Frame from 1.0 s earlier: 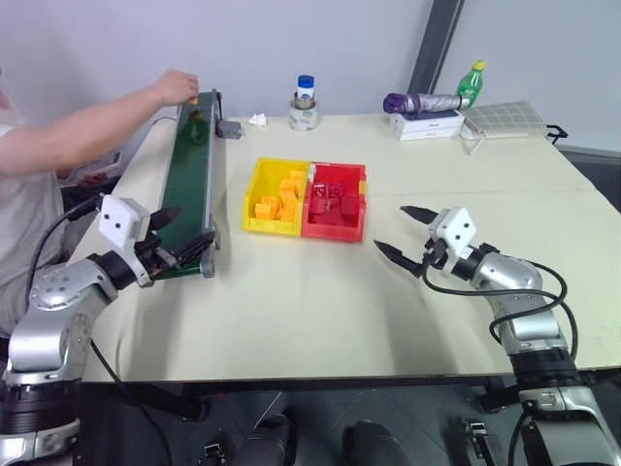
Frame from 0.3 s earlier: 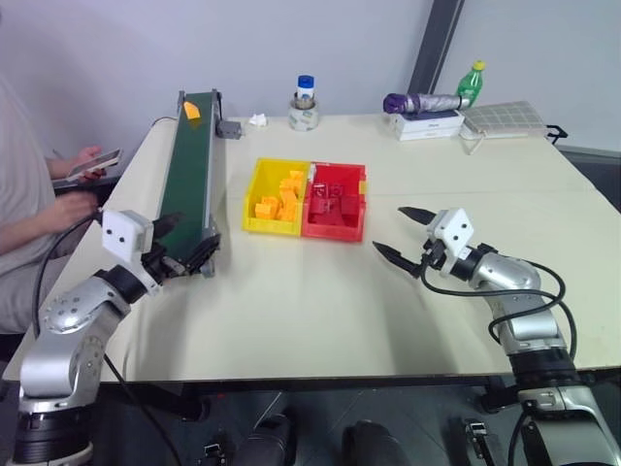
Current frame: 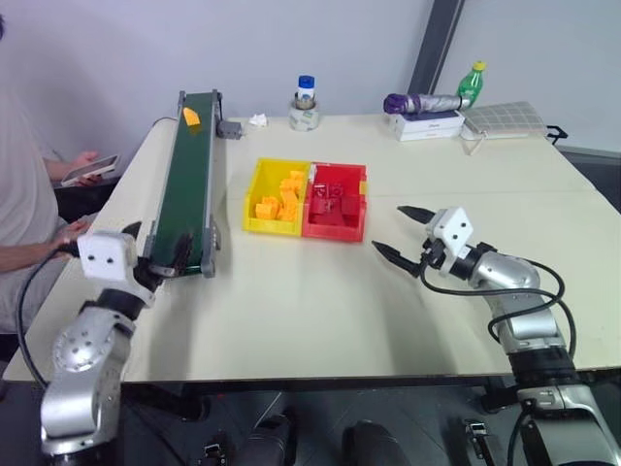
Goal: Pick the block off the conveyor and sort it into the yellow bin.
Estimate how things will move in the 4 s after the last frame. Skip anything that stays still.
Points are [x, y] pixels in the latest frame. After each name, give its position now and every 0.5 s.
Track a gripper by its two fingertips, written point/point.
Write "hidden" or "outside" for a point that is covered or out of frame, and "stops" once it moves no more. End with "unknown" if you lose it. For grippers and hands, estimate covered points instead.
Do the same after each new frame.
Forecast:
orange block: [191, 116] [193, 128] [191, 140] [189, 152] [187, 168] [182, 185] [180, 200] [188, 172] [271, 157]
left gripper: [142, 221]/[187, 234] [133, 231]/[183, 233] [135, 231]/[184, 233] [135, 230]/[184, 231] [139, 208]/[187, 210] [154, 188]/[198, 193] [168, 201]/[191, 204] [177, 172]/[199, 173] [260, 156]/[282, 156]

